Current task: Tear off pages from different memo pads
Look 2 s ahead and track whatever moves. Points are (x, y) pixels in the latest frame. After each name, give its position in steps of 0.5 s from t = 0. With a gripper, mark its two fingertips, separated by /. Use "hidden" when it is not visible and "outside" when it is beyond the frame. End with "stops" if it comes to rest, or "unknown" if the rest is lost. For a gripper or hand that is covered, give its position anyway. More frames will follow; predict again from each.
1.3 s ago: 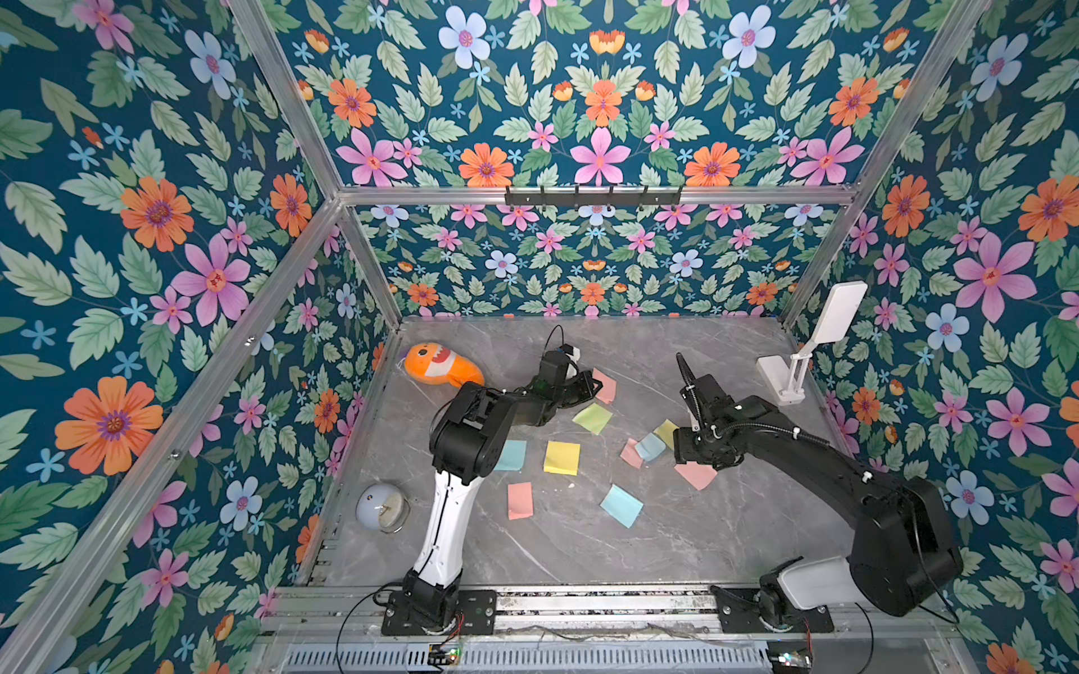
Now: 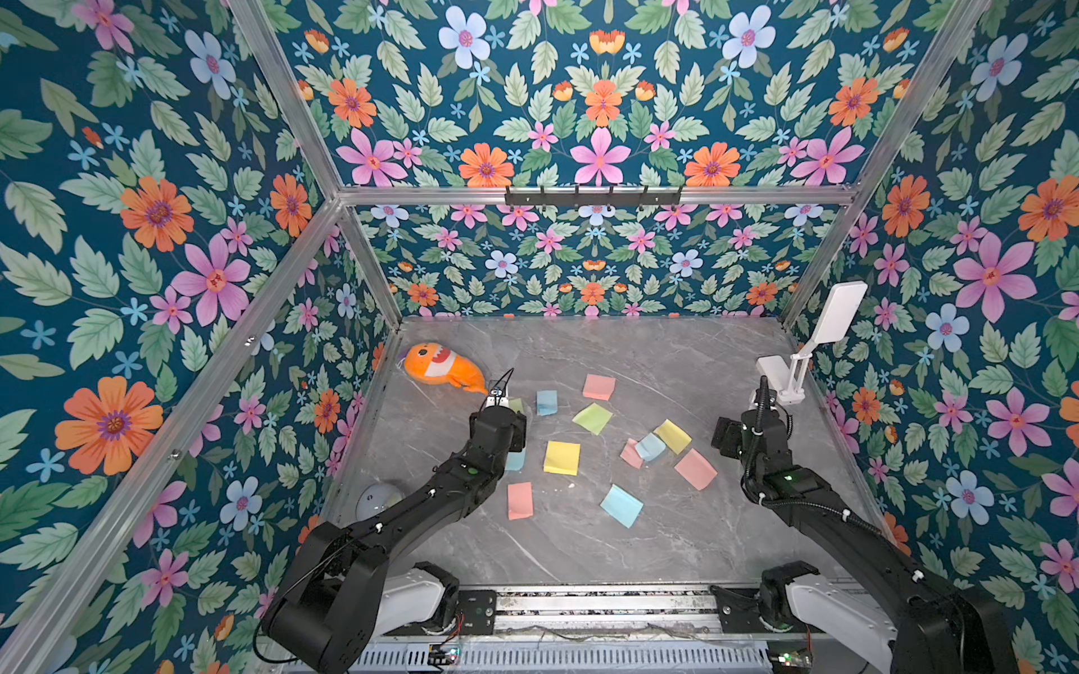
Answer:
robot's left gripper: (489, 413)/(517, 415) (417, 429)/(456, 423) (423, 411)/(462, 405) stops
robot's right gripper: (720, 421)/(757, 430) (743, 416)/(781, 428) (744, 412)/(781, 425) (740, 419)/(776, 429) (729, 410)/(769, 419)

